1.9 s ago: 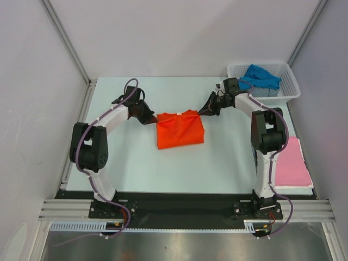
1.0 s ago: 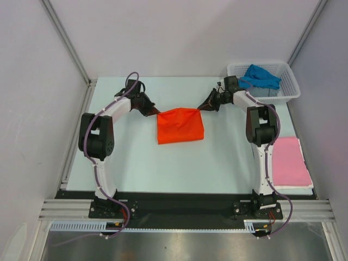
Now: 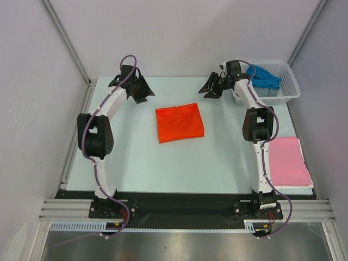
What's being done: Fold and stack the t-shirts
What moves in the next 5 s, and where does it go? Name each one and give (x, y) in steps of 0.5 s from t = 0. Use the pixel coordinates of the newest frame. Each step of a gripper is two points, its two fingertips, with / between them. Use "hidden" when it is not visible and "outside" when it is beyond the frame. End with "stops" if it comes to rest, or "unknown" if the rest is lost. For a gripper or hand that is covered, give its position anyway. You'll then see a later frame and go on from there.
robot's left gripper: (147, 100)/(154, 95) (174, 114)/(176, 113) (170, 115)/(171, 114) (161, 109)/(162, 109) (154, 102)/(157, 100) (167, 130)/(168, 130) (166, 137)/(167, 137) (167, 128)/(168, 127) (167, 134)/(168, 133) (164, 131)/(174, 131) (186, 147)/(191, 157)
robot's right gripper: (199, 93)/(204, 98) (184, 111)/(184, 111) (183, 111)/(183, 111) (186, 104)/(187, 104) (194, 100)/(196, 101) (188, 120)/(188, 120) (197, 133)/(197, 133) (179, 125)/(179, 125) (183, 143)/(183, 143) (212, 130)/(216, 133) (223, 127)/(229, 133)

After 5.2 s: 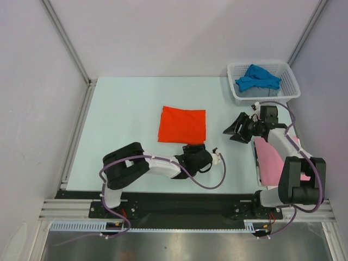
orange t-shirt: (183, 126) (182, 125) (182, 125) (184, 126) (184, 128) (184, 129) (183, 129) (192, 131) (217, 135) (240, 134) (256, 128)
robot's left gripper: (190, 145)/(192, 153) (194, 138)/(196, 143) (195, 139)/(195, 139) (196, 138)/(196, 138) (193, 136)/(193, 136) (192, 135)/(192, 135) (192, 135)/(192, 135) (186, 133)/(193, 142) (168, 144)/(176, 151) (169, 152)/(176, 160) (170, 154)/(177, 162)
robot's right gripper: (224, 132)/(230, 138) (226, 135)/(232, 140) (224, 135)/(229, 141) (212, 122)/(220, 132) (203, 119)/(211, 130) (198, 118)/(203, 128) (199, 120)/(201, 124) (207, 125)/(207, 125) (234, 128)/(234, 128) (262, 121)/(262, 121) (271, 114)/(271, 114)

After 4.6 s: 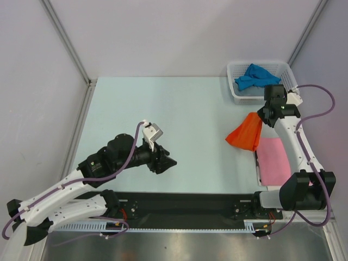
orange t-shirt: (246, 133) (259, 126) (266, 123) (269, 127) (271, 130) (272, 138) (274, 145) (276, 149) (277, 154) (278, 157) (279, 158)
robot's right gripper: (265, 117)/(265, 117) (275, 109)/(275, 109) (285, 106)/(285, 106) (292, 109)/(292, 109) (295, 116)/(295, 116) (300, 126)/(300, 126) (302, 139)/(302, 139) (303, 152)/(303, 152) (301, 164)/(301, 164) (296, 170)/(296, 170) (316, 166)/(317, 178)

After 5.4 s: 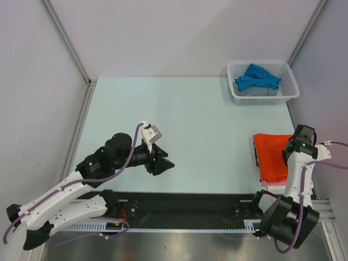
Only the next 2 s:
robot's left gripper: (168, 155)/(174, 164) (168, 156)/(174, 165) (168, 156)/(174, 165) (166, 154)/(172, 163) (153, 157)/(163, 165)
robot's right gripper: (289, 162)/(289, 162) (293, 182)/(293, 182) (289, 159)/(289, 160) (270, 146)/(270, 147) (215, 133)/(227, 142)

